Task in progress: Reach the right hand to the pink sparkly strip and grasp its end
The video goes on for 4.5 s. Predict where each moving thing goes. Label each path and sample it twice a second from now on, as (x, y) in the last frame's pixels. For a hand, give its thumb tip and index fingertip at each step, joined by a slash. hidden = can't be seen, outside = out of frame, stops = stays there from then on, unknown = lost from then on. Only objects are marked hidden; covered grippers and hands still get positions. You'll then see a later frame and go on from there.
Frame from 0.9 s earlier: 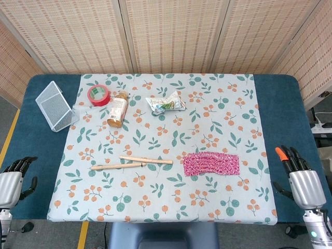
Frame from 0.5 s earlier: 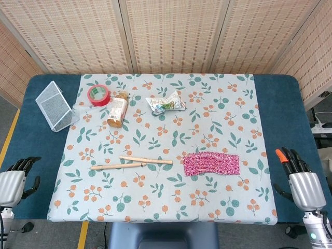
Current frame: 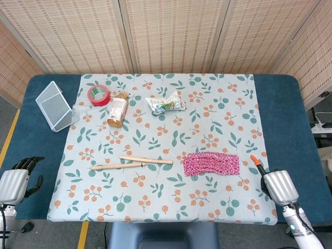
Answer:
pink patterned card: (232, 165) (232, 165) (232, 165) (232, 165) (239, 165) (254, 179) (259, 200) stops
pink patterned card: (229, 164) (229, 164) (229, 164) (229, 164) (229, 164) (229, 164) (228, 164) (225, 162) (225, 161) (233, 157)
right robot hand: (262, 188)/(252, 156) (253, 186)/(242, 157) (244, 185)/(234, 159) (241, 183)/(231, 158) (248, 184)/(238, 159) (259, 186)/(252, 169) (250, 185)/(242, 168) (241, 182)/(231, 164) (238, 182)/(227, 163) (245, 177)/(236, 159)

